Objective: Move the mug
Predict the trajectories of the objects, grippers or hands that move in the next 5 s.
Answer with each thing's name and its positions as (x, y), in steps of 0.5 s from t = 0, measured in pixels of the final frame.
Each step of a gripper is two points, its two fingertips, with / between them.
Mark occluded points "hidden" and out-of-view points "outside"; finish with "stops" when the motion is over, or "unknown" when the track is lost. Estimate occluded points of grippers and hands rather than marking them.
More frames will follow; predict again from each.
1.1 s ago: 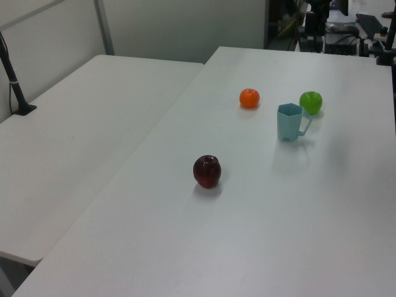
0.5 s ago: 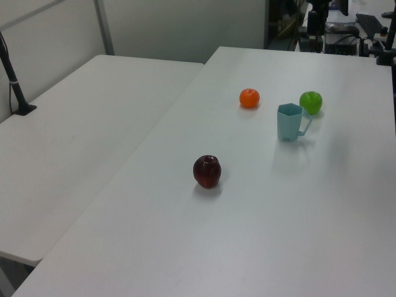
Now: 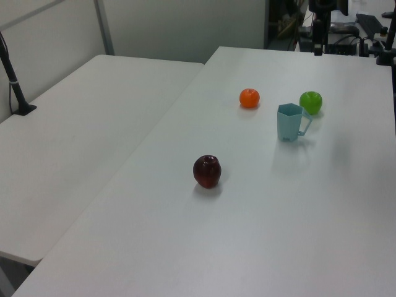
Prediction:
light blue hexagonal mug: (291, 123) (291, 123) (291, 123) (291, 123) (291, 123) (291, 123) (291, 123) (290, 122) (286, 120) (275, 102) (258, 96)
gripper: (324, 46)/(319, 56) (338, 68)/(334, 80) (331, 77)/(327, 89) (323, 91)/(320, 102) (315, 104)/(313, 115) (311, 113)/(309, 124) (310, 117)/(309, 126) (310, 121)/(309, 126) (309, 120)/(308, 124) (297, 103)/(296, 107) (276, 99)/(273, 102)

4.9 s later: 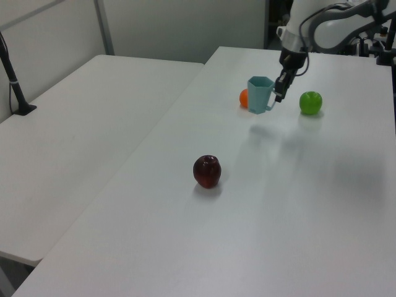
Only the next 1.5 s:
light blue hexagonal mug: (260, 95) (247, 104) (246, 109) (246, 109)
gripper: (282, 98)/(279, 101) (266, 107)/(264, 110) (267, 108)/(263, 113) (268, 103)/(260, 113)

